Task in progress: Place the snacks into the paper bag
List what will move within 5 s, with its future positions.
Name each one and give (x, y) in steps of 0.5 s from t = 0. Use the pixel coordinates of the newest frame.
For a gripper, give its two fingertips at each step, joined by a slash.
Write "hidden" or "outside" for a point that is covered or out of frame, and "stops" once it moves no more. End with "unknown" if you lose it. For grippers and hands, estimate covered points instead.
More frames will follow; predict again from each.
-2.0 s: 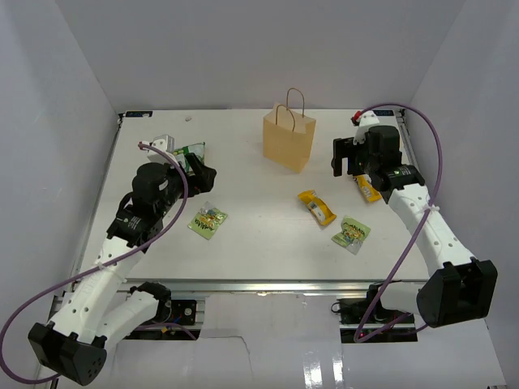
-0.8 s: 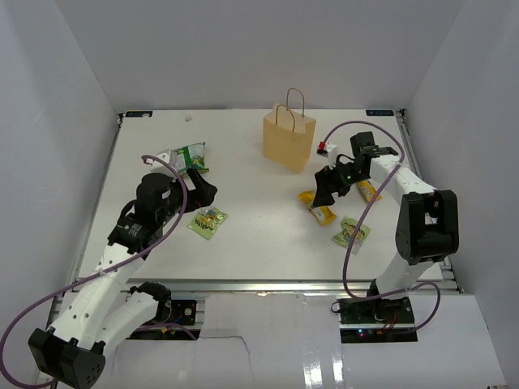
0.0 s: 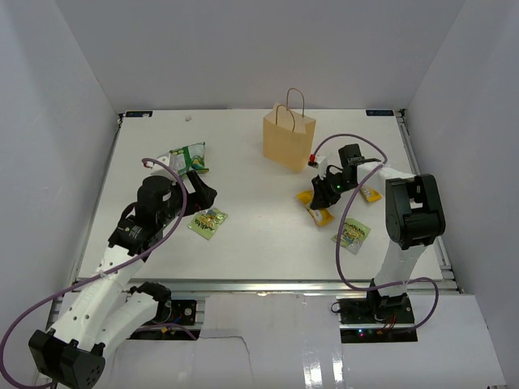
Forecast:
yellow snack bar: (315, 207) (312, 170) (307, 90) (295, 93) hidden hidden hidden hidden hidden hidden hidden
light green snack packet: (208, 220) (208, 220) (208, 220) (208, 220) (208, 220) (208, 220) (208, 220) (208, 220) (224, 223) (239, 221) (244, 216)
robot's left gripper: (191, 197)/(215, 191) (192, 201)/(216, 194) (192, 201)/(215, 195) (190, 203)/(213, 197) (191, 205)/(214, 199) (190, 222)/(213, 213) (199, 213)/(220, 212) (206, 215)/(215, 216) (225, 218)/(229, 218) (245, 215)/(247, 213) (249, 210)/(252, 209)
robot's right gripper: (312, 207)/(314, 205) (310, 168)/(310, 168) (303, 87)/(304, 86) (291, 93)/(292, 92) (286, 102)/(299, 92) (325, 111)/(343, 95) (320, 206)/(330, 192) (313, 210)/(322, 194) (276, 235)/(278, 221) (249, 212)/(259, 210) (248, 215)/(254, 214)

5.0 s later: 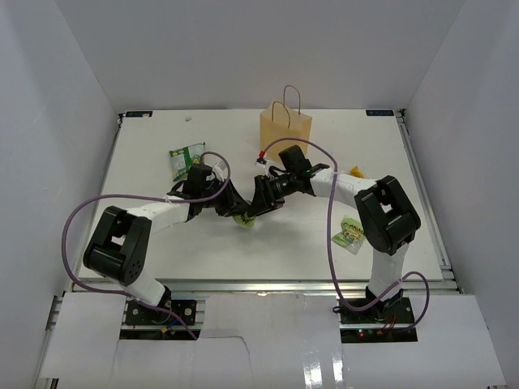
light green snack packet: (244, 216) (245, 216) (244, 216) (248, 205) (282, 110) (294, 90) (292, 113) hidden hidden hidden hidden
dark green and white snack bag: (189, 160) (189, 160) (189, 160) hidden (189, 160) (189, 160) (189, 160) (189, 160) (189, 160) (190, 162) (198, 172)
robot's left gripper: (249, 210)/(251, 208) (249, 209)/(251, 208) (243, 209)/(252, 203) (227, 174)/(242, 170) (205, 178)/(223, 174) (202, 182)/(220, 178) (203, 183)/(221, 178) (204, 181)/(222, 175) (186, 161)/(203, 154) (187, 159)/(199, 156) (196, 165)/(199, 165)
robot's right gripper: (248, 215)/(255, 214) (247, 214)/(250, 214) (248, 213)/(250, 213) (251, 209)/(252, 208) (303, 74)/(305, 72) (300, 88)/(301, 86) (295, 113)/(296, 111) (295, 111)/(304, 97) (320, 160)/(329, 142) (310, 201)/(315, 186) (295, 197)/(297, 183)

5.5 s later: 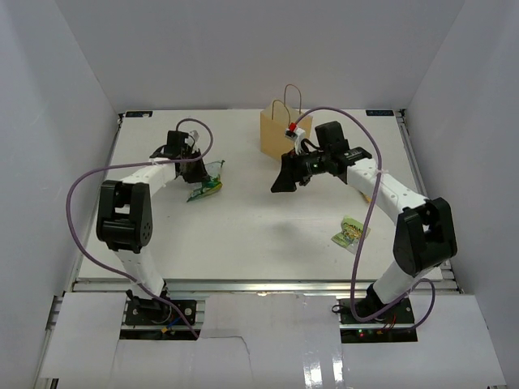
dark green and white snack bag: (205, 181) (231, 199) (238, 208) (244, 212) (242, 191) (264, 90) (285, 67) (286, 85) (287, 124) stops
robot's left gripper: (209, 178)/(209, 178) (234, 196)/(235, 195) (244, 202)/(244, 202) (243, 205)/(246, 203) (230, 196)/(240, 195) (211, 199)/(225, 197) (210, 202)/(225, 199) (210, 202)/(225, 200) (211, 203)/(226, 200) (208, 207)/(226, 203) (207, 205)/(227, 200)
robot's right gripper: (271, 189)/(280, 182) (243, 185)/(258, 187) (246, 192)/(252, 193) (246, 194)/(246, 194) (240, 187)/(241, 187) (280, 62)/(281, 62) (288, 55)/(288, 55) (288, 70)/(289, 70) (285, 89)/(293, 75) (338, 122)/(355, 109) (355, 189)/(370, 178)

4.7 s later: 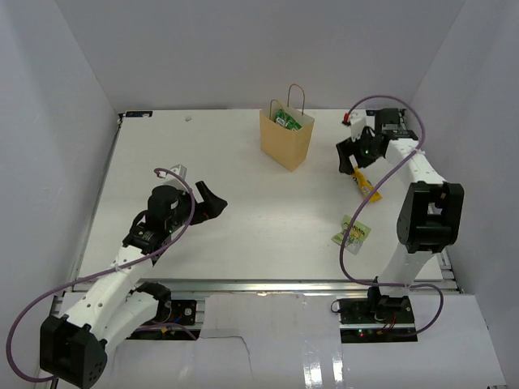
yellow snack bar: (366, 184) (365, 184) (350, 167) (318, 130) (285, 94) hidden hidden hidden hidden hidden hidden
light green snack packet: (351, 235) (351, 235) (351, 235) (351, 235) (351, 235) (351, 235) (351, 235) (351, 235) (351, 235) (354, 236) (337, 191)
robot's left gripper: (206, 207)/(226, 202) (205, 203)/(225, 198) (203, 205)/(223, 200) (211, 204)/(230, 200) (214, 205)/(232, 202) (219, 208)/(236, 204) (234, 211)/(250, 206) (269, 216)/(285, 214) (268, 220)/(284, 219) (263, 222)/(280, 220) (260, 220)/(278, 219)
robot's right gripper: (341, 169)/(359, 159) (358, 188)/(371, 178) (360, 188)/(363, 186) (329, 139)/(331, 137) (282, 98)/(283, 96) (282, 103)/(288, 95) (307, 119)/(317, 106) (336, 229)/(351, 217) (342, 230)/(364, 226) (346, 233)/(356, 232) (345, 226)/(346, 226)

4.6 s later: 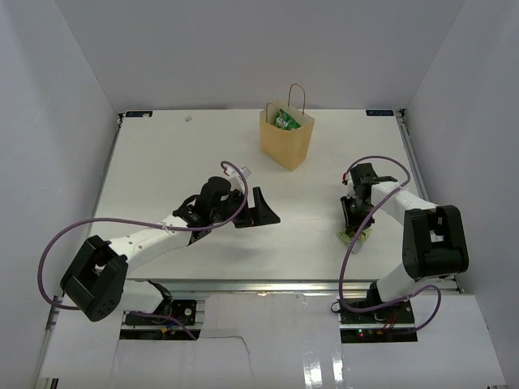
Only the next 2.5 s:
light green snack packet: (355, 236) (331, 177) (306, 118) (288, 91) (284, 114) (282, 122)
robot's left gripper: (262, 221)/(279, 220) (259, 219)/(276, 218) (247, 210)/(266, 210) (235, 212)/(255, 211) (233, 212)/(254, 210) (225, 196)/(248, 196)
robot's right gripper: (348, 233)/(354, 232) (339, 215)/(340, 214) (311, 95)/(312, 94) (283, 92)/(284, 91) (282, 103)/(291, 92) (332, 126)/(351, 113)

